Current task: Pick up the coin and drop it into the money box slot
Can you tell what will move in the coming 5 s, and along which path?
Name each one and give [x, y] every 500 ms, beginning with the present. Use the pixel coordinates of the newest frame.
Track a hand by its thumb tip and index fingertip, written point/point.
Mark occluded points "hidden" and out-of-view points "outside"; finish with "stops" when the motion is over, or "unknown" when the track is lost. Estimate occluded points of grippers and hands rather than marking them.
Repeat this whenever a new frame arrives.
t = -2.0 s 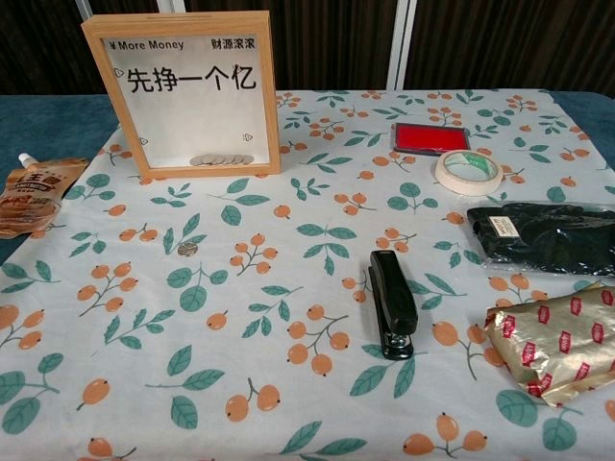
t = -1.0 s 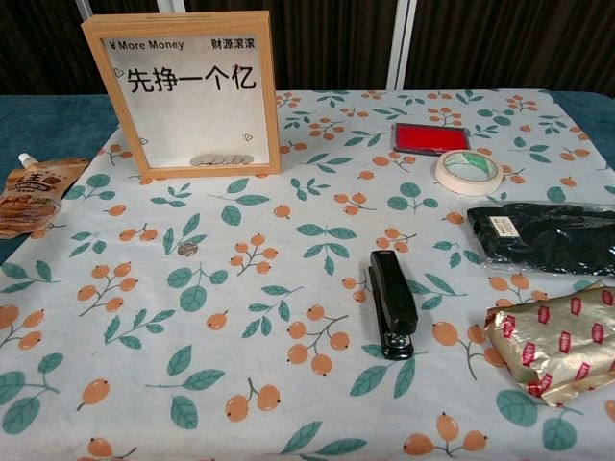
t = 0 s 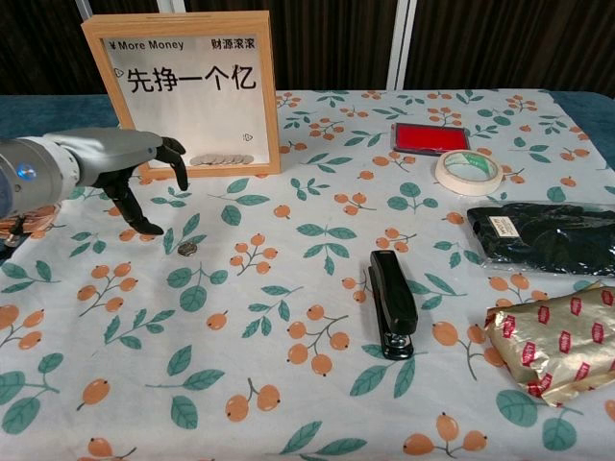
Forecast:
silver coin: [187, 249] [187, 249] [187, 249] [187, 249] [187, 249] [187, 248] [188, 246] [188, 244] [187, 226] [178, 165] hidden
robot hand: [160, 231]/[184, 188] [184, 248]/[206, 209] [188, 250]/[208, 213] [183, 252]/[202, 214] [184, 254]/[201, 221] [187, 257]/[199, 232] [190, 256]/[195, 240] [191, 249]/[193, 240] [189, 232]/[192, 222] [182, 173]/[184, 163] outside

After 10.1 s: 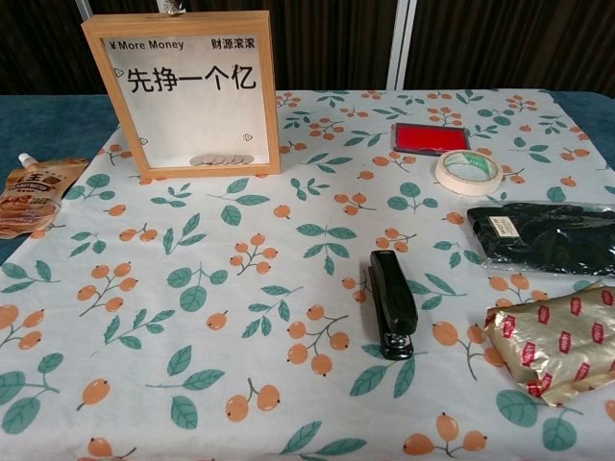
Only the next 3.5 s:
silver coin: [172, 7] [172, 9] [174, 11] [201, 150] [184, 160] stops

